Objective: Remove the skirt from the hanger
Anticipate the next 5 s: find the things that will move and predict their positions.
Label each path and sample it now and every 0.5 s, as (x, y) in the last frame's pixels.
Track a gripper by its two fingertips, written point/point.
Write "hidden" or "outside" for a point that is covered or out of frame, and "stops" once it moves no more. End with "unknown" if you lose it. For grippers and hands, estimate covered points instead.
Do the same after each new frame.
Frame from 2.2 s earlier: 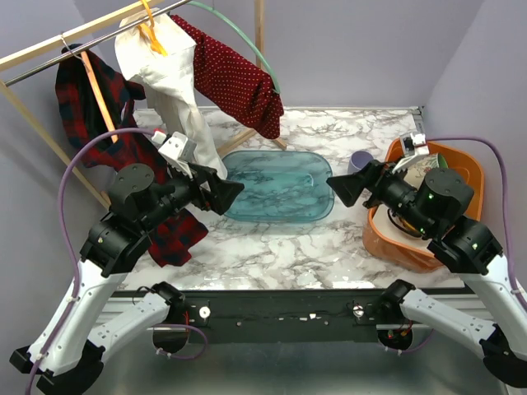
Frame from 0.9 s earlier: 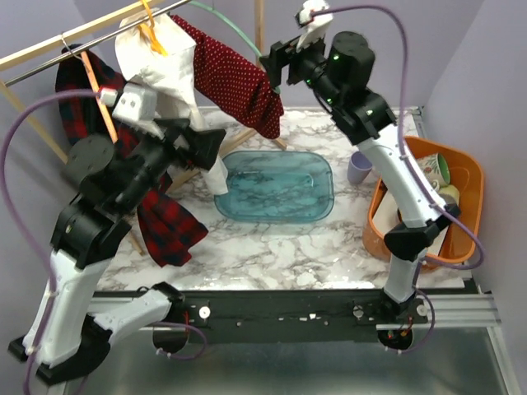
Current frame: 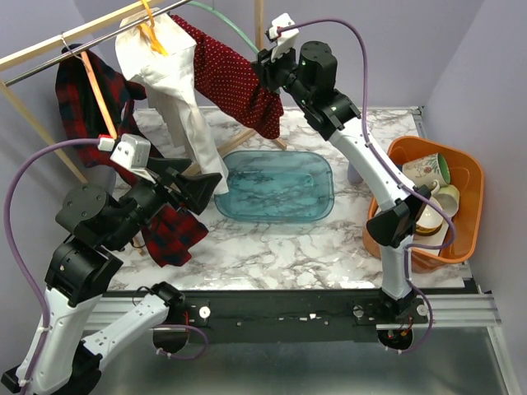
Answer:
red polka-dot skirt: (235, 81) (239, 88) (242, 86) (245, 82) (264, 104) (297, 132) (313, 135) (315, 129) (317, 100) (314, 77) (310, 70)
green wire hanger: (228, 39) (226, 42) (229, 38) (236, 35) (260, 56) (295, 83) (309, 85) (317, 80) (338, 56) (357, 36) (362, 27)
robot's left gripper: (193, 158)/(223, 172) (194, 163)/(223, 174) (200, 158)/(230, 168) (203, 149)/(234, 161) (213, 139)/(244, 153) (254, 125)/(281, 140) (302, 128)/(309, 134) (298, 136)/(298, 136) (274, 109)/(274, 109) (267, 92)/(267, 92) (252, 92)/(252, 92)
robot's right gripper: (248, 64)/(258, 58) (250, 52)/(254, 49) (250, 45)/(254, 42) (264, 47)/(268, 45) (285, 75)/(289, 73) (338, 111)/(342, 110) (348, 119)/(351, 118) (355, 107)/(360, 107) (388, 77)/(392, 78) (397, 69)/(402, 70) (406, 66)/(411, 67)

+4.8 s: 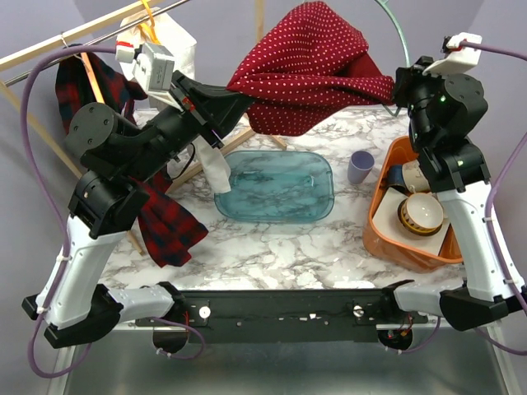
red polka-dot skirt: (308, 72) (313, 67) (311, 68) (310, 68) (306, 71) (297, 75) (281, 70) (159, 200) (251, 168) (275, 138) (270, 169)
green wire hanger: (361, 30) (364, 23) (359, 25) (358, 24) (358, 26) (351, 36) (358, 36) (366, 71) (355, 57) (373, 46) (380, 51)
robot's left gripper: (255, 89)/(255, 89) (256, 96)/(256, 96) (250, 105)/(250, 105) (241, 107)/(241, 107) (236, 109)/(236, 109) (215, 110)/(215, 110) (197, 104)/(197, 104) (143, 113)/(143, 113) (249, 89)/(249, 89) (265, 76)/(265, 76) (287, 105)/(287, 105)
robot's right gripper: (402, 67)/(407, 68) (409, 68)/(413, 69) (404, 70)/(408, 71) (405, 71)/(409, 71) (405, 67)/(409, 68) (395, 78)/(398, 79) (400, 71)/(403, 71) (415, 93)/(418, 93) (414, 86)/(417, 86) (425, 86)/(428, 87) (430, 87)/(433, 88)

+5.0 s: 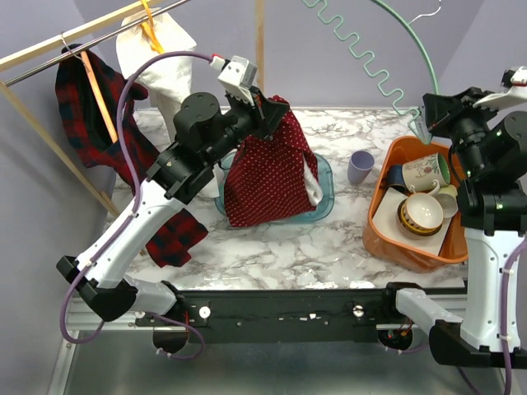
red polka-dot skirt: (270, 171) (285, 156) (280, 181) stops
green wire hanger: (380, 51) (385, 58) (373, 61) (339, 71) (275, 45) (252, 21) (233, 15) (224, 23) (233, 25) (232, 33) (232, 34)
robot's left gripper: (288, 104)/(288, 104) (297, 100)/(297, 100) (271, 151)/(298, 156) (260, 112)/(291, 119) (231, 133)/(261, 142) (210, 156)/(239, 171) (200, 162)/(227, 179) (200, 162)/(227, 179) (195, 159)/(225, 174) (183, 128)/(218, 132) (172, 93)/(209, 86)
robot's right gripper: (429, 92)/(432, 93) (437, 100)/(440, 101) (428, 103)/(431, 104) (389, 91)/(393, 91) (328, 68)/(332, 67) (298, 34)/(301, 32) (274, 32)/(277, 30) (260, 36)/(263, 33) (267, 69)/(295, 48) (278, 128)/(287, 124) (268, 198)/(274, 196)

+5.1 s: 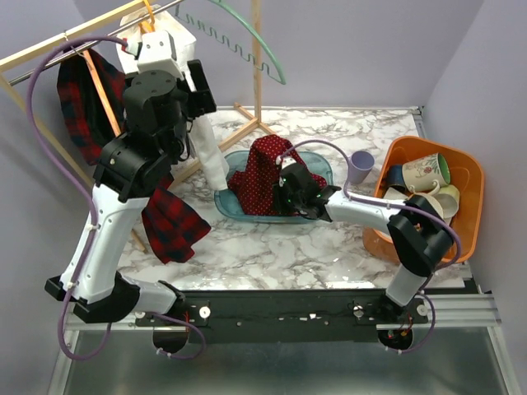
white pleated skirt: (170, 90) (170, 90) (170, 89) (174, 86) (177, 84) (179, 84) (171, 86) (162, 90) (171, 95) (181, 109) (193, 133)
yellow plastic hanger: (154, 37) (154, 37) (154, 37) (154, 36) (155, 34) (157, 35) (160, 31) (166, 28) (176, 37) (188, 56) (201, 79)
robot's left gripper: (167, 90)/(205, 82) (158, 59)/(197, 51) (160, 44)/(195, 37) (164, 49)/(199, 43) (151, 38)/(184, 28) (163, 52)/(192, 42) (181, 55)/(186, 54) (178, 48)/(180, 48) (184, 62)/(186, 61) (198, 88)/(200, 88) (199, 112)/(201, 112)
robot's right gripper: (271, 206)/(278, 204) (267, 191)/(276, 188) (266, 165)/(273, 164) (276, 196)/(282, 195) (272, 199)/(286, 196) (276, 179)/(295, 173) (283, 173)/(301, 166) (286, 163)/(303, 155) (288, 155)/(303, 145) (272, 113)/(284, 104) (224, 99)/(237, 87)

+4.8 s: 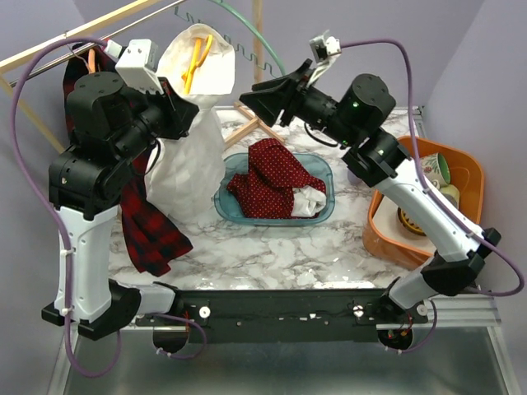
white pleated skirt: (189, 128) (199, 145) (220, 169) (235, 195) (249, 185) (257, 169) (264, 158) (264, 165) (239, 163) (247, 146) (263, 170)
yellow plastic hanger: (193, 72) (217, 92) (242, 109) (271, 134) (285, 132) (301, 116) (323, 98) (333, 85) (326, 107) (347, 147) (355, 159)
robot's left gripper: (195, 104)/(197, 104) (215, 128)/(216, 128) (216, 128)/(232, 133) (209, 137)/(232, 161) (223, 154)/(241, 179) (226, 161)/(231, 167) (222, 150)/(222, 150) (211, 145)/(211, 145) (220, 115)/(220, 115) (233, 89)/(233, 89) (268, 134)/(268, 134)
robot's right gripper: (239, 96)/(251, 87) (209, 99)/(222, 86) (217, 93)/(217, 92) (274, 111)/(275, 111) (290, 104)/(290, 104) (307, 86)/(307, 86) (339, 70)/(340, 70) (373, 58)/(373, 58) (349, 61)/(349, 61) (374, 86)/(375, 86) (387, 97)/(388, 97)

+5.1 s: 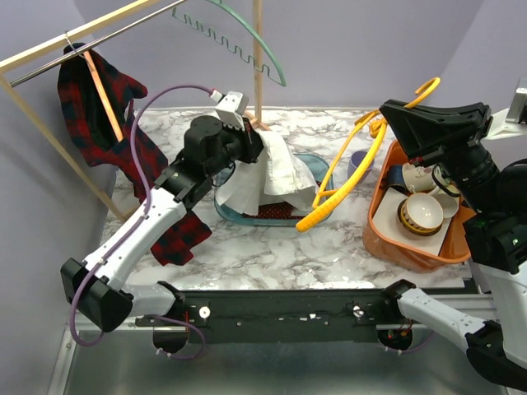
white pleated skirt: (265, 174) (272, 186) (276, 192) stops
yellow plastic hanger: (356, 160) (354, 169) (346, 165) (336, 165) (312, 169) (307, 158) (287, 162) (237, 154) (198, 123) (182, 84) (176, 59)
robot's left gripper: (267, 137)/(267, 137) (266, 154)/(266, 154) (258, 174)/(281, 175) (262, 134)/(291, 138) (257, 98)/(285, 109) (277, 142)/(293, 156) (275, 155)/(276, 156) (220, 156)/(222, 157) (184, 131)/(187, 131) (165, 92)/(168, 91) (185, 87)/(187, 87)
robot's right gripper: (386, 98)/(387, 98) (388, 110)/(388, 109) (376, 111)/(377, 111) (361, 119)/(361, 119) (326, 136)/(327, 136) (320, 126)/(320, 126) (308, 127)/(333, 119) (331, 120)/(357, 107) (330, 119)/(356, 107) (327, 109)/(353, 97) (330, 102)/(357, 90)

